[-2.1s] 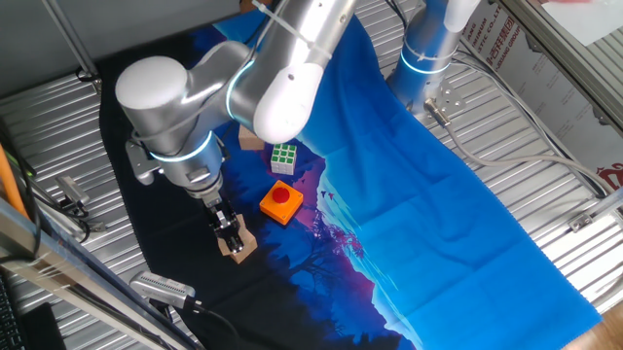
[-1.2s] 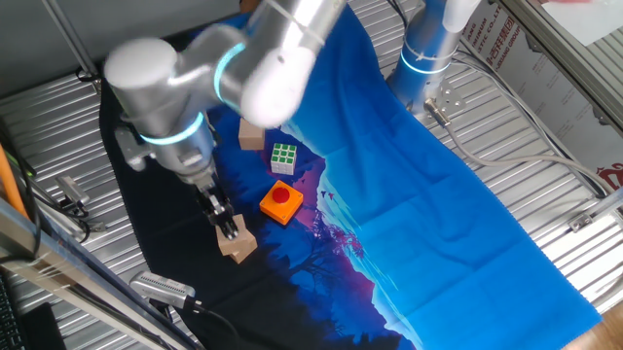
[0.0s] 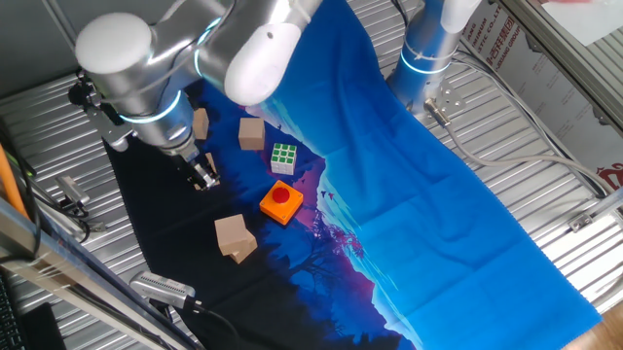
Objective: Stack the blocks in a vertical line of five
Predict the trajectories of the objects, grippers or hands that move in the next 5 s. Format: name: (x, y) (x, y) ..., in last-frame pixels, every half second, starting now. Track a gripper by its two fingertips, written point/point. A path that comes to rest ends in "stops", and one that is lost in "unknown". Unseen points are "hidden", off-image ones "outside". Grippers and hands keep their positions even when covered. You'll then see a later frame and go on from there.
gripper: (209, 188)/(206, 185) (209, 173)/(209, 173) (207, 172)/(207, 172) (209, 176)/(203, 171) (207, 183)/(192, 162) (200, 184)/(183, 154) (197, 186)/(191, 159) (203, 184)/(199, 157) (202, 184)/(198, 158) (203, 183)/(197, 157) (203, 177)/(198, 163)

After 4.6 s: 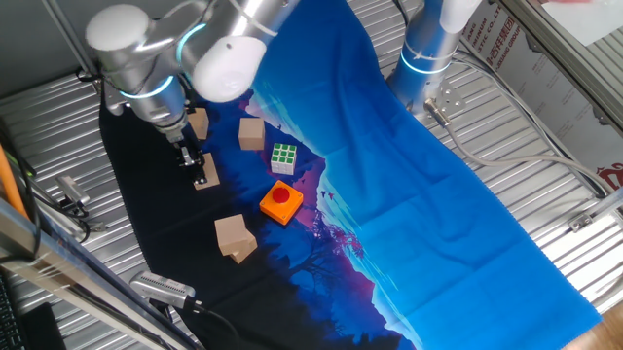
gripper: (204, 182)/(197, 157) (203, 176)/(199, 166) (201, 170)/(201, 170) (200, 170)/(200, 170) (202, 170)/(202, 170) (201, 171)/(201, 171) (202, 171)/(202, 171) (202, 171)/(202, 171) (203, 177)/(198, 165) (198, 179)/(189, 156) (199, 173)/(190, 153)

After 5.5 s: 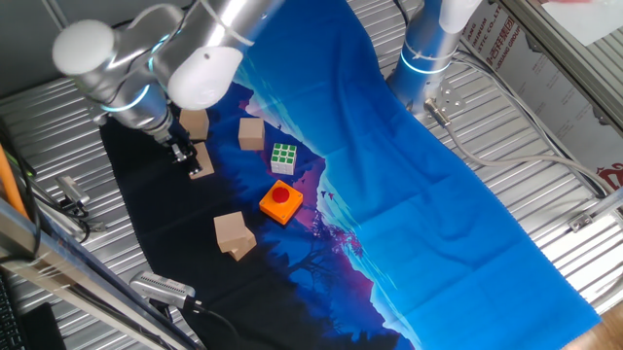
wooden block: (199, 160) (198, 160) (198, 160) (197, 159) (197, 158) (198, 158) (203, 159) (212, 164) (222, 171) (230, 175) (236, 175)
gripper: (198, 169)/(191, 149) (196, 169)/(188, 140) (192, 168)/(186, 141) (192, 168)/(187, 144) (192, 167)/(188, 148) (193, 167)/(188, 149) (198, 166)/(193, 148) (208, 169)/(204, 151) (218, 175)/(214, 156) (225, 189)/(221, 169) (232, 183)/(228, 163)

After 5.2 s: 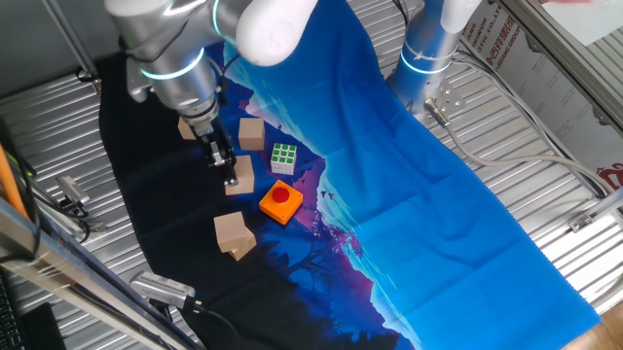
wooden block: (238, 175) (237, 176) (237, 176) (237, 176) (237, 174) (236, 174) (233, 175) (227, 172) (225, 178) (223, 193) (222, 202)
gripper: (232, 183)/(227, 163) (232, 183)/(228, 163) (233, 183)/(227, 163) (234, 182)/(224, 164) (234, 183)/(223, 164) (235, 182)/(224, 163) (234, 182)/(223, 163) (224, 177)/(213, 157) (221, 189)/(212, 167) (219, 206)/(212, 183) (216, 215)/(209, 191)

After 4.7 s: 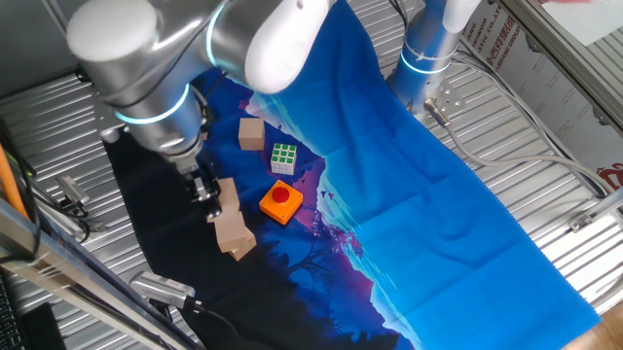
wooden block: (221, 199) (223, 205) (226, 212) (228, 215) (227, 214) (227, 213) (227, 213) stops
gripper: (217, 210)/(210, 186) (216, 216)/(210, 192) (219, 220)/(213, 196) (222, 224)/(216, 200) (223, 223)/(217, 199) (225, 221)/(219, 197) stops

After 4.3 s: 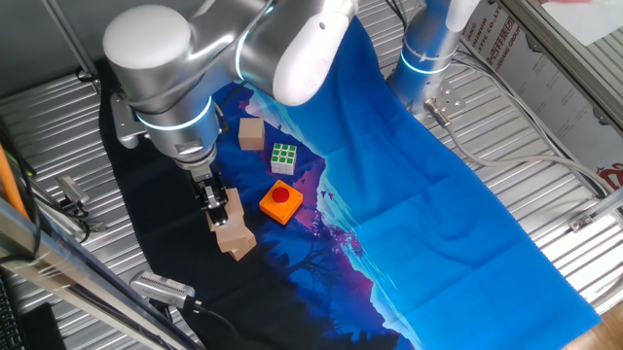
gripper: (221, 219)/(214, 195) (222, 218)/(214, 195) (222, 219)/(214, 195) (223, 218)/(215, 195) (218, 222)/(210, 199) (219, 221)/(211, 199) (223, 226)/(216, 203) (223, 230)/(216, 207) (224, 228)/(214, 206) (223, 231)/(207, 194) (212, 204)/(194, 170)

